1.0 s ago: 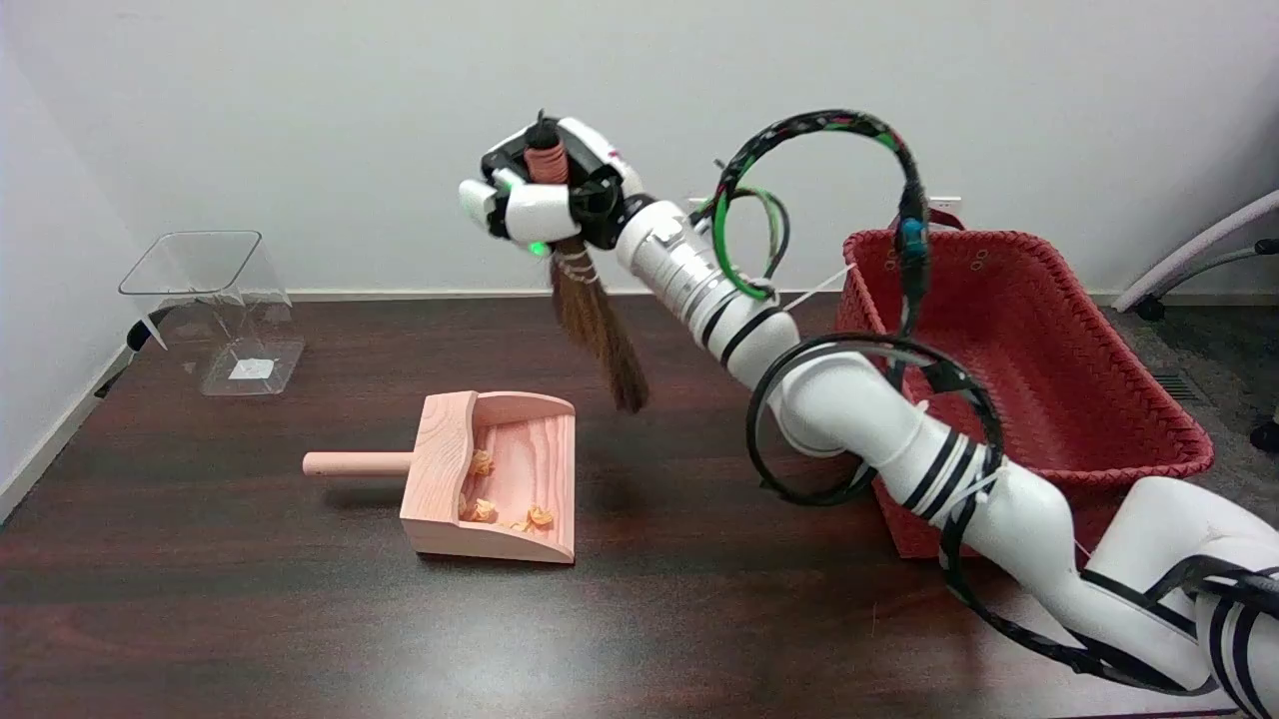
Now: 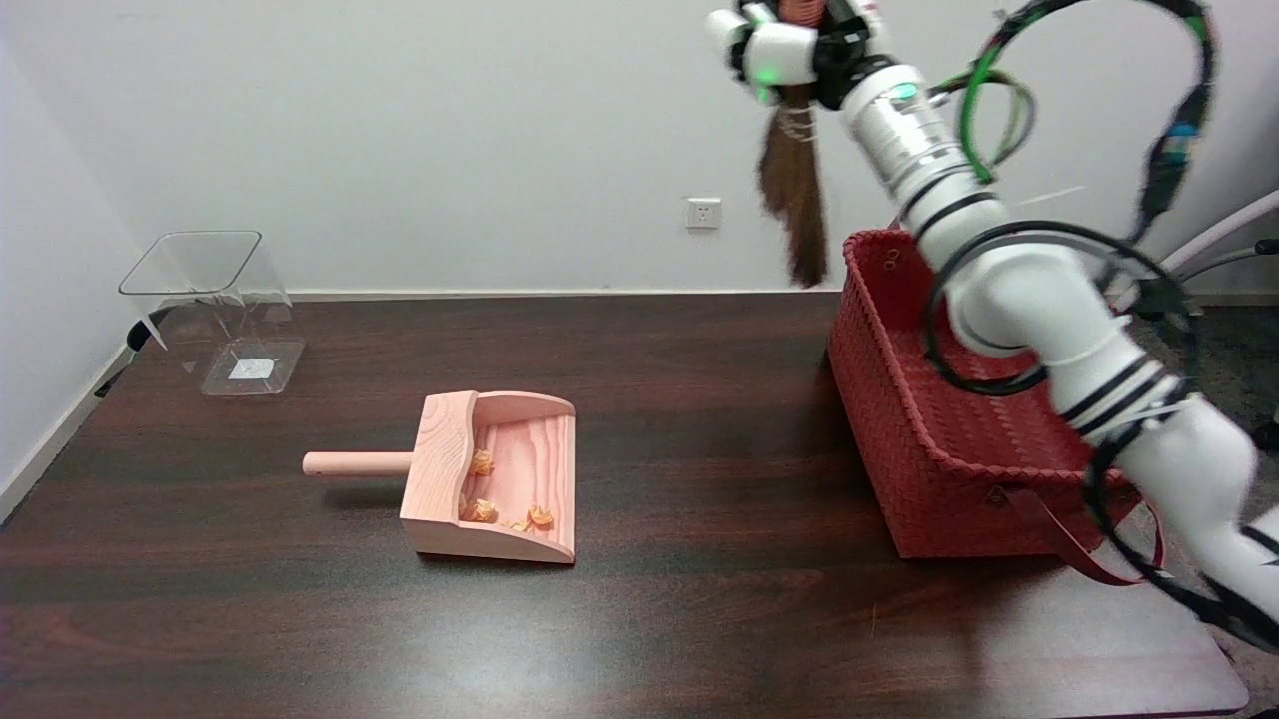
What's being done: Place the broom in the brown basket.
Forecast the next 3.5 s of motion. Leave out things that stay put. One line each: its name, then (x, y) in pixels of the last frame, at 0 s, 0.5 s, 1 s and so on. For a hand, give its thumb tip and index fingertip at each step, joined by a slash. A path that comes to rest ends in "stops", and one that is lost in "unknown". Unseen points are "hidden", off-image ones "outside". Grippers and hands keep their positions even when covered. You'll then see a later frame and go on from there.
small straw broom: (795, 146) (893, 165) (992, 184) (989, 238) (962, 298) (933, 336) (901, 350) (897, 379)
white five-fingered robot hand: (717, 24)/(745, 16) (826, 42)/(853, 33) (934, 60)/(960, 50) (930, 121)/(953, 111) (903, 185)/(925, 176) (875, 230)/(897, 222) (831, 254)/(855, 242) (801, 262)/(801, 228)

